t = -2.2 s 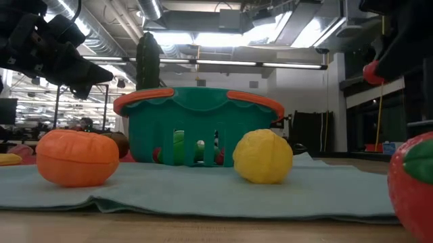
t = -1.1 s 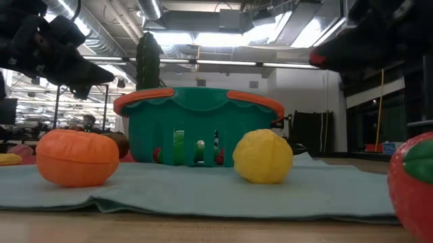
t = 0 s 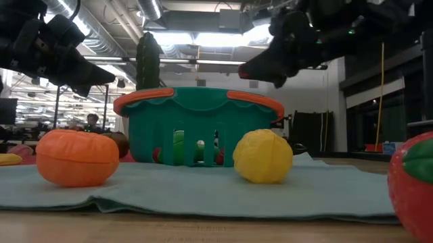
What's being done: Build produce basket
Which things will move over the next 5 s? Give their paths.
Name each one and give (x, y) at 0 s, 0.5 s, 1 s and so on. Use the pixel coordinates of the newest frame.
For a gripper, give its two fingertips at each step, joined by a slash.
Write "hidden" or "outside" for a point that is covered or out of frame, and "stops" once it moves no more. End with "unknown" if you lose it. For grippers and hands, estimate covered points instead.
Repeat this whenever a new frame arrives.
small red toy fruit: (247, 71) (229, 78) (222, 84) hidden hidden hidden hidden hidden hidden hidden hidden
robot's left gripper: (113, 79)/(113, 79) (112, 80)/(112, 80) (112, 80)/(112, 80) (112, 80)/(112, 80) (112, 80)/(112, 80) (112, 80)/(112, 80) (117, 82)/(108, 77) (118, 83)/(108, 76) (117, 81)/(110, 76) (133, 95)/(129, 93) (127, 106)/(123, 106)
robot's right gripper: (238, 72)/(238, 76) (222, 84)/(221, 87) (218, 82)/(217, 86) (218, 109)/(217, 112) (214, 103)/(213, 110) (211, 86)/(210, 91) (218, 56)/(217, 64) (255, 46)/(253, 53) (254, 54)/(253, 59) (253, 60)/(253, 66) (254, 63)/(253, 68)

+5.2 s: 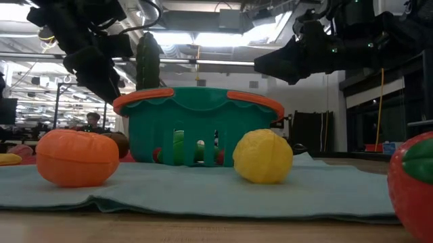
brown toy kiwi: (112, 145) (112, 145) (112, 145) (112, 145) (112, 145) (112, 145) (111, 136) (111, 104) (115, 69) (118, 59) (125, 63)
robot's left gripper: (123, 109)/(119, 108) (120, 116)/(115, 115) (116, 138)/(109, 140) (113, 150)/(105, 155) (119, 148)/(113, 153) (118, 148)/(114, 152) (117, 148)/(112, 152) (121, 108)/(116, 107) (123, 72)/(118, 66) (131, 61)/(119, 50) (136, 66)/(131, 57)

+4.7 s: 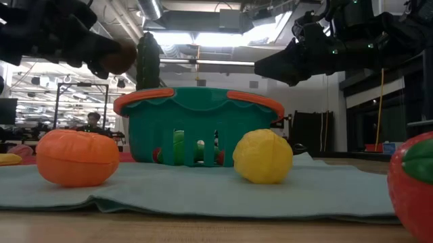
brown toy kiwi: (118, 56) (130, 67) (145, 72) (159, 76) (172, 83) (171, 100) (170, 117) (169, 124) stops
robot's left gripper: (131, 59)/(120, 48) (140, 70)/(136, 61) (164, 82)/(162, 75) (186, 85)/(181, 79) (182, 95)/(173, 88) (184, 114)/(173, 105) (182, 116)/(169, 109) (181, 117)/(170, 111) (181, 119)/(173, 114) (186, 116)/(178, 111) (184, 119)/(175, 113)
robot's right gripper: (254, 67)/(254, 72) (254, 72)/(255, 76) (271, 69)/(271, 75) (274, 76)/(273, 81) (274, 77)/(274, 81) (274, 78)/(274, 82) (274, 78)/(274, 82) (275, 81)/(274, 85) stops

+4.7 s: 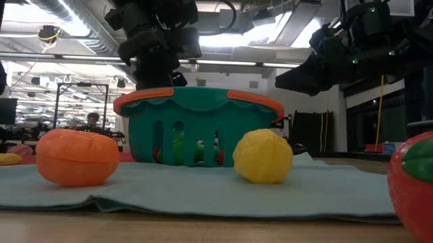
green toy lime: (177, 148) (173, 147) (168, 146) stops
robot's left gripper: (184, 117)/(175, 112) (186, 115)/(174, 111) (178, 81)/(167, 76) (130, 78)/(117, 68) (97, 102)/(83, 91) (88, 105)/(81, 87) (82, 136)/(86, 124) (77, 140)/(84, 134) (68, 156)/(75, 155) (70, 156)/(77, 155) (62, 165)/(67, 168)
robot's right gripper: (275, 82)/(274, 86) (275, 82)/(274, 86) (273, 74)/(273, 80) (271, 59)/(269, 65) (271, 59)/(269, 66) (271, 59)/(269, 66) (271, 61)/(269, 67) (271, 63)/(269, 69) stops

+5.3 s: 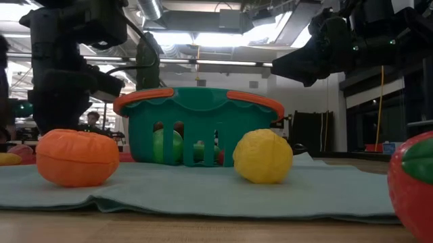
tan toy potato: hidden hidden (84, 87) (110, 39) (131, 29) (151, 52) (173, 61) (195, 70) (199, 91) hidden hidden
robot's left gripper: (64, 159)/(67, 158) (66, 156)/(64, 155) (96, 99)/(93, 93) (132, 38)/(122, 28) (144, 37)/(134, 27) (164, 61)/(159, 53) (189, 68)/(184, 59) (205, 83)/(198, 74) (211, 102)/(205, 94) (209, 112)/(203, 106) (209, 127)/(203, 122)
robot's right gripper: (271, 66)/(270, 72) (271, 66)/(270, 72) (272, 67)/(270, 73) (272, 67)/(270, 73) (272, 67)/(270, 73) (271, 68)/(270, 73) (272, 71)/(270, 77) (271, 72)/(270, 77) (272, 75)/(271, 80) stops

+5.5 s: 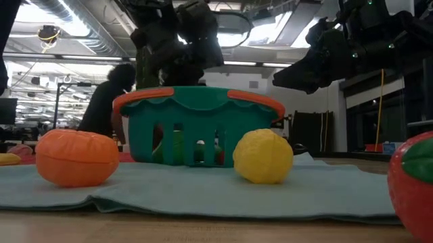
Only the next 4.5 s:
tan toy potato: hidden hidden hidden (205, 132) (209, 150) stops
robot's left gripper: (211, 124)/(205, 118) (213, 121)/(204, 116) (212, 122)/(204, 117) (210, 124)/(201, 120) (214, 115)/(206, 114) (199, 62)/(185, 55) (141, 37)/(120, 25) (103, 25)/(68, 9) (71, 23)/(16, 4) (51, 25)/outside
robot's right gripper: (273, 79)/(272, 84) (273, 80)/(272, 85) (273, 80)/(272, 85) (273, 80)/(272, 85) (273, 80)/(272, 85) (273, 68)/(271, 74) (271, 49)/(270, 56) (272, 3)/(274, 17) outside/(236, 16) (234, 90)/(262, 99)

